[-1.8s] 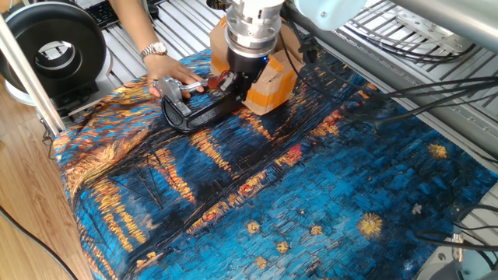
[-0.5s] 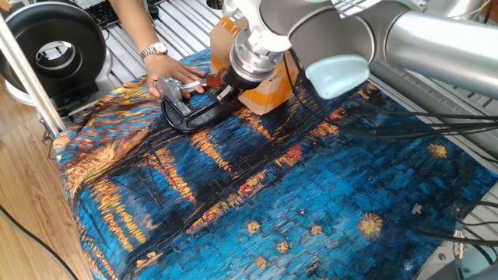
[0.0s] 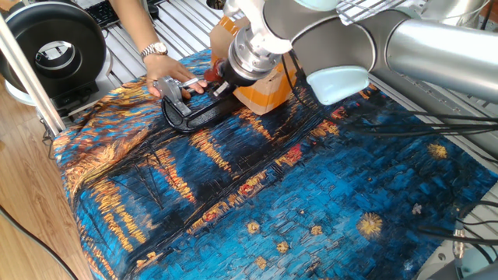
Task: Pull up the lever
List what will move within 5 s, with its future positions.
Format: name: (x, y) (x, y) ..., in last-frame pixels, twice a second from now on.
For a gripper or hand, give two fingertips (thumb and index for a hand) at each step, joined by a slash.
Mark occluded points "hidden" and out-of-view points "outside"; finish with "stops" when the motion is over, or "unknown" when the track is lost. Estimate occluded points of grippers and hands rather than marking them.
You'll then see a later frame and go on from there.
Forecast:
metal lever with red-brown handle: (203, 78) (200, 72) (198, 67) (195, 63) (192, 58) (191, 54) stops
gripper: (213, 94)/(220, 89) (210, 85)/(217, 80) (205, 80)/(212, 75) (204, 75)/(210, 69) (195, 69)/(201, 64) (189, 67)/(195, 62) (187, 65)/(193, 60) (193, 68)/(198, 63) (202, 69)/(206, 64) (202, 67)/(203, 66) (198, 71)/(198, 70)

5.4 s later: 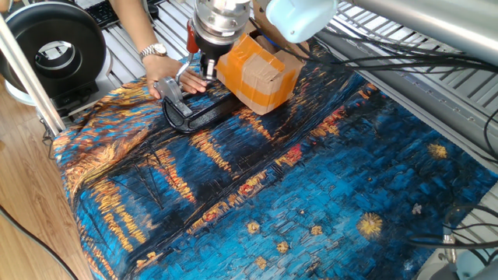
metal lever with red-brown handle: (190, 51) (190, 51) (190, 51) (190, 51) (190, 50) (188, 48) (184, 45) (181, 43) (177, 41) (172, 39) (168, 38)
gripper: (204, 75)/(204, 75) (209, 69)/(209, 68) (209, 56)/(209, 55) (204, 52)/(205, 52) (202, 51)/(202, 51) (197, 38)/(197, 38) (189, 31)/(190, 31) (185, 29)/(186, 29) (182, 29)/(182, 29) (175, 26)/(175, 26) (172, 29)/(173, 28)

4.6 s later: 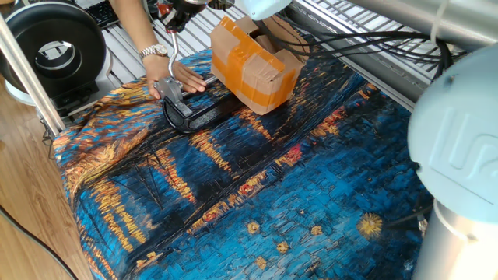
human hand with wristwatch: (158, 98)/(194, 92) (157, 99)/(194, 91) (156, 99)/(194, 91) (149, 92)/(183, 86) (140, 82)/(164, 80) (142, 84)/(164, 80) (151, 87)/(164, 81) stops
gripper: (173, 26)/(173, 26) (173, 31)/(174, 31) (174, 35)/(174, 35) (176, 39)/(180, 37) (175, 36)/(180, 33) (171, 31)/(176, 28) (168, 29)/(173, 27) (166, 29)/(170, 26) (164, 29)/(168, 27) stops

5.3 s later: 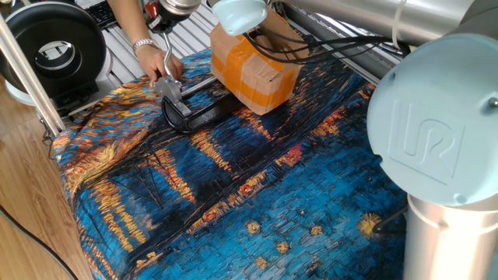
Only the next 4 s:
gripper: (164, 33)/(168, 31) (164, 33)/(168, 30) (164, 32)/(168, 30) (164, 32)/(167, 30) (163, 32)/(167, 30) (165, 32)/(168, 31) (167, 33)/(168, 33) (192, 41)/(192, 41) (208, 54)/(209, 54)

